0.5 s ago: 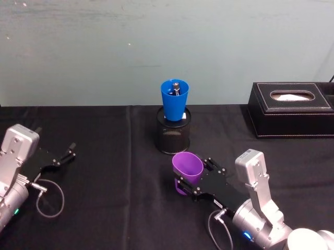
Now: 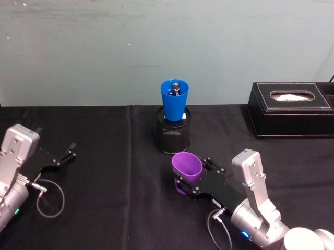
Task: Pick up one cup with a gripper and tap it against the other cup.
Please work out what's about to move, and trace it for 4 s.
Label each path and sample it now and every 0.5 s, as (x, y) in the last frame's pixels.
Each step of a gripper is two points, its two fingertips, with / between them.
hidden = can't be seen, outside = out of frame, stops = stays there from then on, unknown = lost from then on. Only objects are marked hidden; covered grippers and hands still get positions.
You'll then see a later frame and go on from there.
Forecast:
robot's right gripper: (175, 172)/(194, 158) (174, 173)/(195, 158) (172, 173)/(198, 153) (185, 143)/(216, 125) (224, 142)/(259, 133) (228, 150)/(263, 142) stops

